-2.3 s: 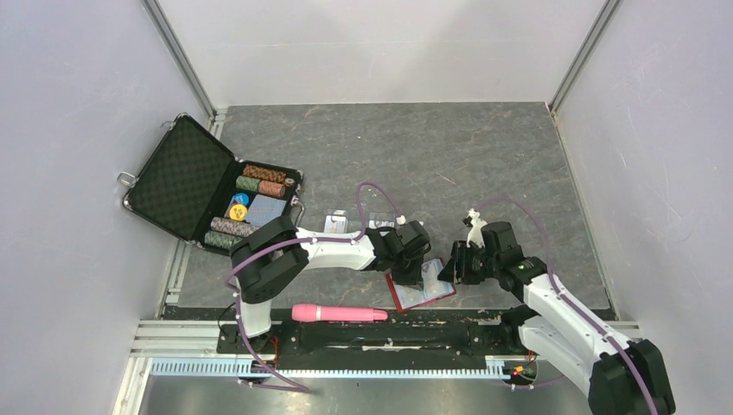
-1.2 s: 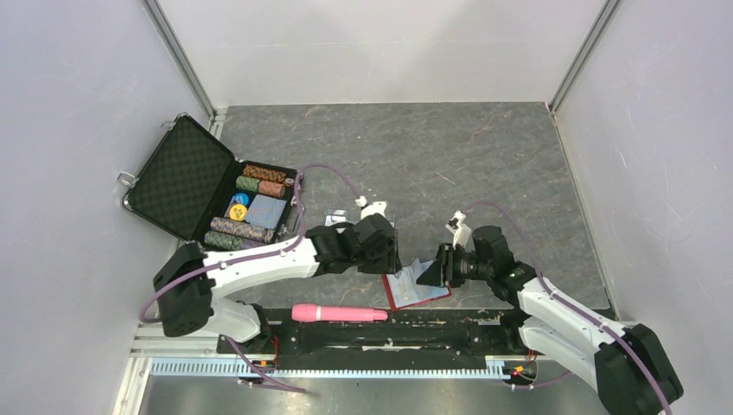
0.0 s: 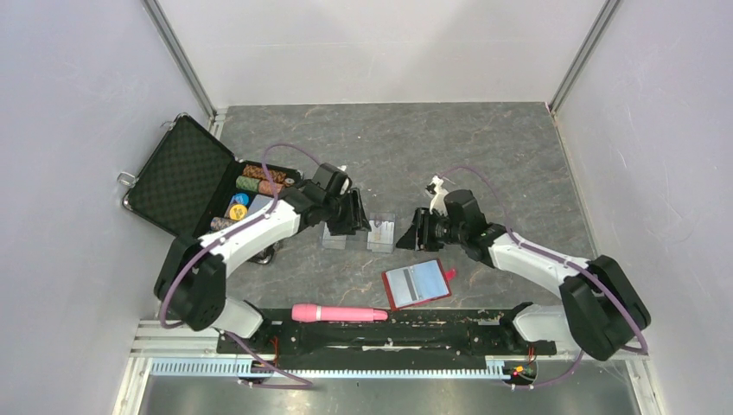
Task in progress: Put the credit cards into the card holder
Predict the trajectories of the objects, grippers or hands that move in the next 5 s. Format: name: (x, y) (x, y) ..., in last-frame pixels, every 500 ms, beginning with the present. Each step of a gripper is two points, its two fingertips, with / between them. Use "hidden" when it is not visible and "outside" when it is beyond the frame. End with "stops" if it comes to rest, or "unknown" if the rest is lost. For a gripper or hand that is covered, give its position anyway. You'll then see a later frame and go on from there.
silver credit card: (381, 234) (381, 234) (382, 233) (383, 233) (379, 225) (382, 224) (391, 228) (399, 233) (391, 242) (386, 254) (395, 270)
robot's left gripper: (356, 232)/(370, 229) (361, 239)/(374, 237) (374, 237)/(374, 237) (372, 235)/(372, 235) (374, 225)/(374, 225) (371, 224)/(371, 224) (390, 235)/(390, 235) (391, 237)/(396, 235) (395, 240)/(395, 240) (378, 256)/(378, 256) (391, 273)/(391, 273)
robot's right gripper: (397, 245)/(405, 245) (394, 242)/(402, 243) (394, 241)/(403, 241) (395, 243)/(403, 243) (397, 239)/(407, 239) (399, 235)/(414, 234) (402, 241)/(407, 241) (403, 239)/(403, 239) (403, 246)/(406, 245) (404, 253)/(416, 251) (422, 264)/(446, 262)

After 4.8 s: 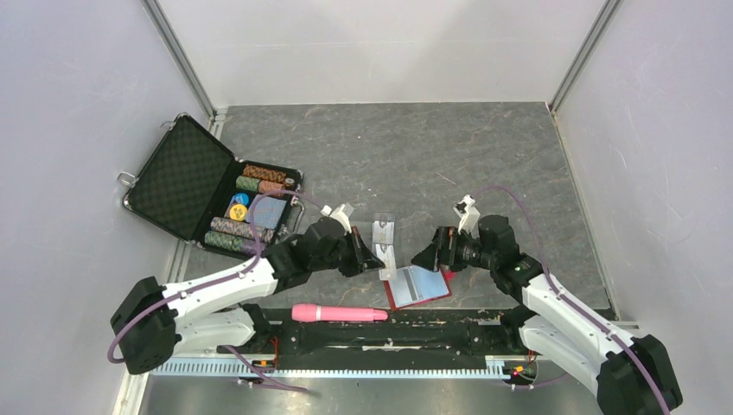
red card holder: (417, 283) (418, 284) (408, 285) (406, 285) (405, 285) (405, 286) stops
silver credit card: (386, 261) (406, 282) (398, 285) (397, 285) (400, 285) (405, 286) (406, 288) stops
robot's left gripper: (384, 264)/(384, 264) (406, 282)/(406, 282) (398, 287)/(398, 287) (396, 287)/(396, 287) (398, 287)/(398, 287) (404, 287)/(404, 287) (400, 290)/(411, 287) (394, 287)/(410, 286) (406, 290)/(417, 289) (381, 283)/(401, 281) (354, 288)/(370, 282)
robot's right gripper: (412, 260)/(431, 258) (434, 275)/(454, 273) (428, 287)/(438, 287) stops

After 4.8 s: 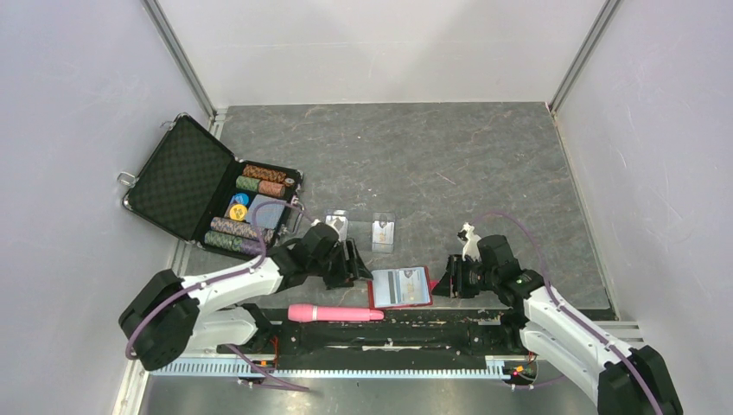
red card holder: (400, 288) (399, 288) (404, 284) (416, 285) (421, 284) (425, 283) (423, 281) stops
robot's left gripper: (354, 283)/(372, 277) (367, 286)/(380, 280) (375, 278)/(385, 273) (400, 291)/(413, 288) (417, 292)/(431, 290) (420, 287)/(430, 286) (425, 284)/(425, 284) (422, 280)/(426, 282) (414, 279)/(426, 280) (425, 271)/(440, 270) (432, 268)/(436, 267)
robot's right gripper: (432, 292)/(439, 291) (428, 295)/(428, 295) (426, 294)/(426, 294) (428, 293)/(429, 293) (435, 284)/(442, 283) (444, 266)/(456, 265) (454, 263)/(462, 263) (455, 272)/(459, 272) (443, 276)/(445, 276) (443, 272)/(444, 273) (439, 271)/(440, 270)

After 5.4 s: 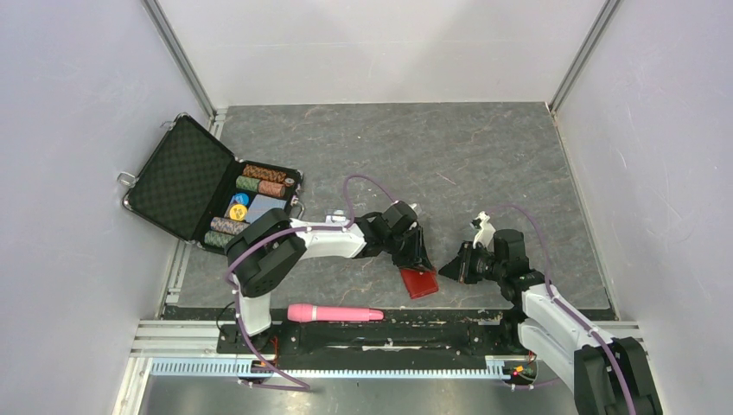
red card holder: (417, 276) (412, 277) (412, 278) (409, 280) (403, 281) stops
robot's left gripper: (425, 269)/(431, 268) (419, 268)/(428, 268) (423, 265)/(423, 265) (417, 278)/(417, 278) (411, 278)/(411, 278) (409, 279)/(409, 279) (407, 281)/(407, 281) (399, 276)/(399, 276) stops
robot's right gripper: (439, 271)/(440, 271) (438, 271)/(439, 271) (437, 271)/(437, 271) (433, 266)/(433, 266) (418, 273)/(418, 273) (414, 262)/(414, 262) (408, 270)/(408, 270) (409, 269)/(409, 269) (408, 264)/(408, 264) (407, 276)/(407, 276) (407, 276)/(407, 276)

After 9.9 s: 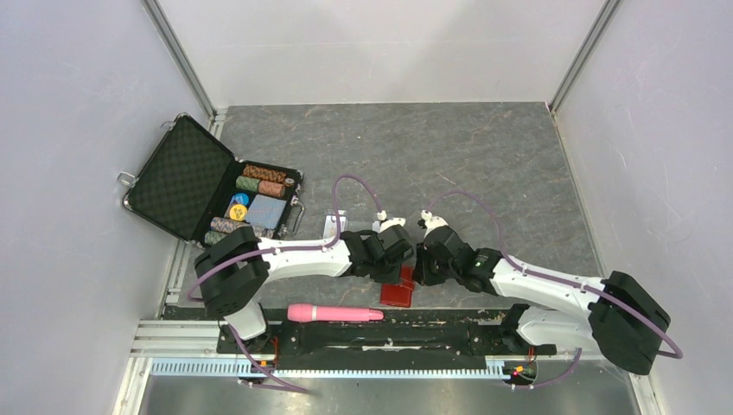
robot's right gripper: (413, 276)/(414, 276) (407, 278)/(407, 278) (406, 281)/(406, 281) stops

